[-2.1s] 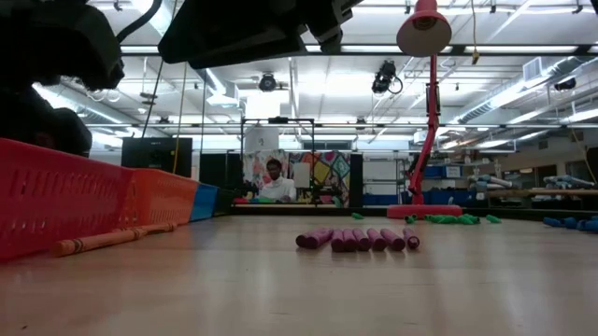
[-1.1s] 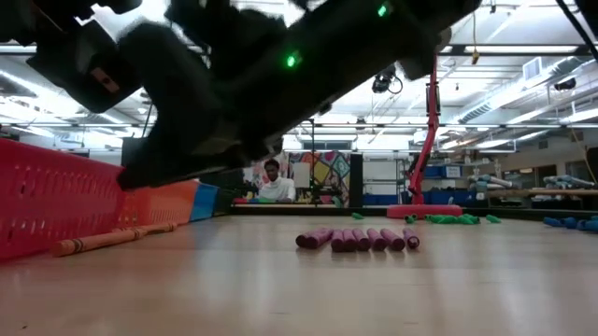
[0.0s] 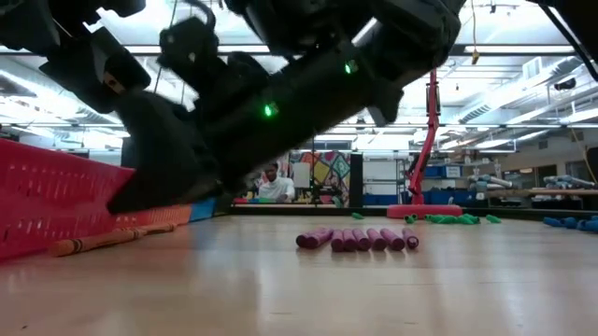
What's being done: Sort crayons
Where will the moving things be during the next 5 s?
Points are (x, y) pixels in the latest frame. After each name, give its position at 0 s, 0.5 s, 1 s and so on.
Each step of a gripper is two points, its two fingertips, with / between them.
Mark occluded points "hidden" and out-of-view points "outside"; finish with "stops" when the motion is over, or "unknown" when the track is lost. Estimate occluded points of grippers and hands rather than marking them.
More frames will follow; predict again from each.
orange crayon: (101, 241) (101, 241) (102, 241) (123, 245) (191, 252) (224, 253) (227, 255) (225, 255) (224, 255) (221, 255) (236, 253)
robot's left gripper: (92, 87)/(46, 49) (97, 95)/(55, 61) (99, 95)/(57, 61) (98, 96)/(56, 62) (97, 98)/(55, 64) (100, 95)/(59, 60) (97, 96)/(58, 61) (119, 94)/(74, 74) (120, 96)/(74, 81) (107, 112)/(61, 98) (95, 125)/(48, 113)
robot's right gripper: (113, 202)/(135, 198) (103, 195)/(126, 193) (120, 221)/(141, 217) (200, 217)/(211, 209) (214, 235)/(221, 229) (279, 273)/(279, 260) (250, 242)/(266, 242) (234, 172)/(266, 186) (216, 177)/(258, 192) (195, 229)/(238, 234) (249, 257)/(284, 251)

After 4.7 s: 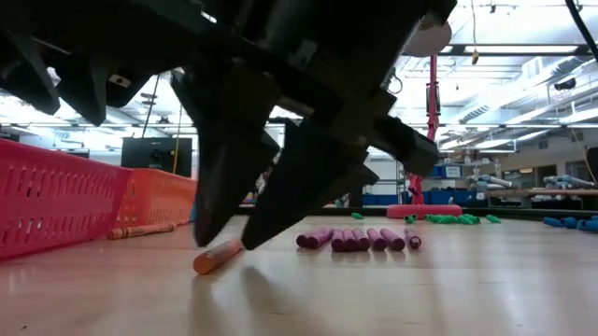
orange crayon: (221, 255) (246, 252) (244, 252) (247, 248) (238, 216) (205, 85) hidden hidden hidden (30, 39) (1, 49)
robot's left gripper: (99, 121)/(51, 109) (93, 128)/(46, 117) (92, 129)/(47, 115) (61, 112)/outside (60, 80)/outside (78, 43)/(9, 0) outside outside outside outside outside
robot's right gripper: (209, 239)/(250, 241) (252, 259)/(281, 247) (268, 284)/(283, 275) (278, 270)/(281, 269) (260, 230)/(263, 229) (228, 83)/(232, 84) outside outside outside outside outside/(127, 11)

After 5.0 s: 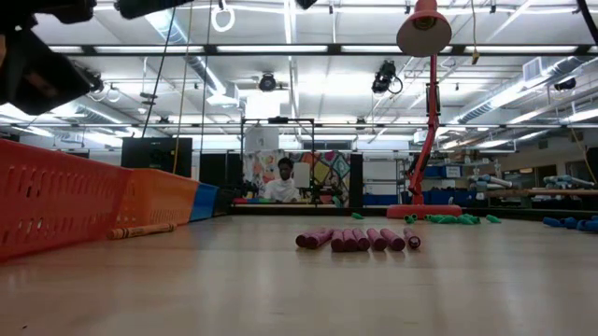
orange crayon: (1, 49) hidden hidden (2, 105) hidden hidden hidden hidden hidden hidden hidden
robot's left gripper: outside outside outside outside outside outside (2, 182)/outside (31, 137)/outside (26, 67)/outside (3, 55)/outside (4, 55)/outside
robot's right gripper: outside/(127, 11) outside/(111, 17) outside outside outside outside outside outside (80, 104)/(131, 112) (137, 197)/(167, 191) (143, 209)/(167, 201)

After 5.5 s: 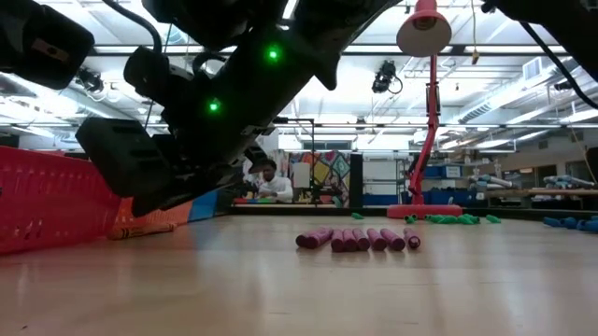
orange crayon: (143, 231) (174, 234) (204, 237) (232, 238) (243, 238) (243, 238) (243, 238) (231, 237) (215, 236) stops
robot's left gripper: (7, 56)/outside (4, 55)/outside (5, 57)/outside (6, 60)/outside (6, 67)/outside (6, 68)/outside (12, 69)/outside stops
robot's right gripper: (140, 209)/(163, 203) (147, 228)/(169, 221) (184, 154)/(209, 158) (206, 221)/(239, 222) (230, 176)/(260, 179) (155, 137)/(193, 150) (234, 187)/(263, 189) (248, 233)/(275, 232) (260, 235)/(283, 231) (244, 211)/(257, 202) (224, 236)/(236, 228)

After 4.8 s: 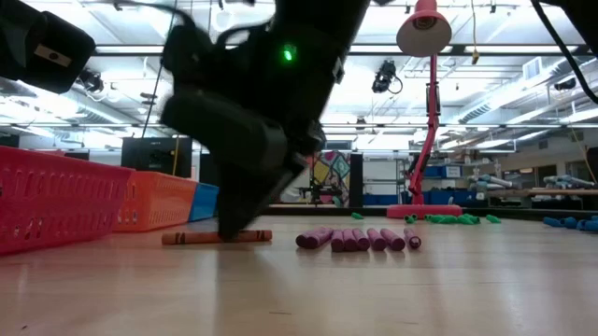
orange crayon: (217, 236) (218, 239) (222, 238) (230, 233) (200, 177) (143, 90) (99, 21) (93, 27) (55, 47) (17, 68) hidden
robot's left gripper: (11, 70)/outside (11, 70)/outside (12, 70)/outside (38, 77)/outside (61, 80)/(1, 53) (75, 73)/(20, 47) (99, 49)/(51, 19) (96, 18)/outside (87, 11)/(77, 4) (44, 25)/(22, 13) outside
robot's right gripper: (226, 232)/(239, 224) (225, 247)/(237, 243) (233, 247)/(238, 245) (238, 238)/(241, 237) (217, 188)/(220, 187) (142, 56)/(147, 58) (103, 19)/(108, 22) (106, 21)/(111, 24) (99, 14)/(104, 17) outside/(107, 21) outside/(112, 21)

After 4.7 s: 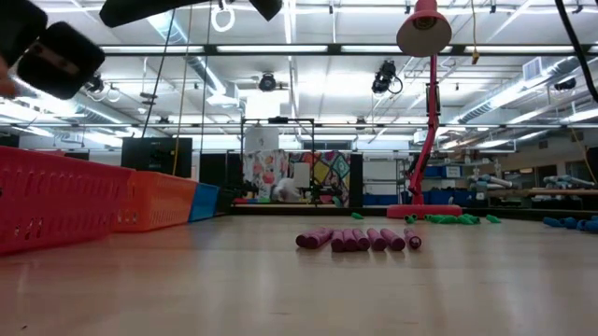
robot's left gripper: outside outside outside outside outside (5, 133)/outside (47, 91)/outside (45, 92)/outside (39, 94)/outside stops
robot's right gripper: outside/(109, 19) outside/(113, 27) (72, 4)/(119, 32) (73, 5)/(119, 33) (72, 4)/(119, 32) (139, 56)/(175, 71) (334, 219)/(359, 213) (394, 203)/(415, 193) (422, 179)/(436, 171) (477, 170)/(494, 168) (420, 215)/(440, 214)

